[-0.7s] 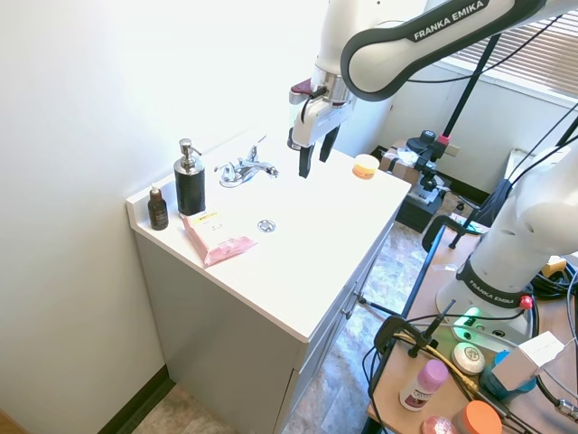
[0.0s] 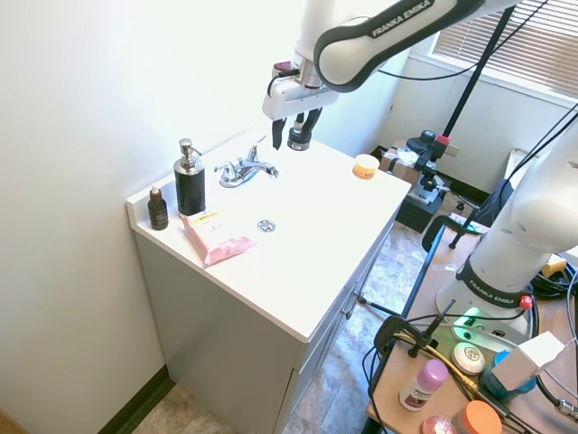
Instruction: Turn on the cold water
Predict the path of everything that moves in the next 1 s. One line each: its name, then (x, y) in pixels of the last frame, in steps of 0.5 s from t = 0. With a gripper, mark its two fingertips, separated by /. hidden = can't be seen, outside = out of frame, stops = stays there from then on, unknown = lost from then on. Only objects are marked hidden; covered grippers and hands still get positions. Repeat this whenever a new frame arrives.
robot gripper: (276, 149)/(303, 137) (262, 128)/(290, 120) (262, 138)/(288, 128)

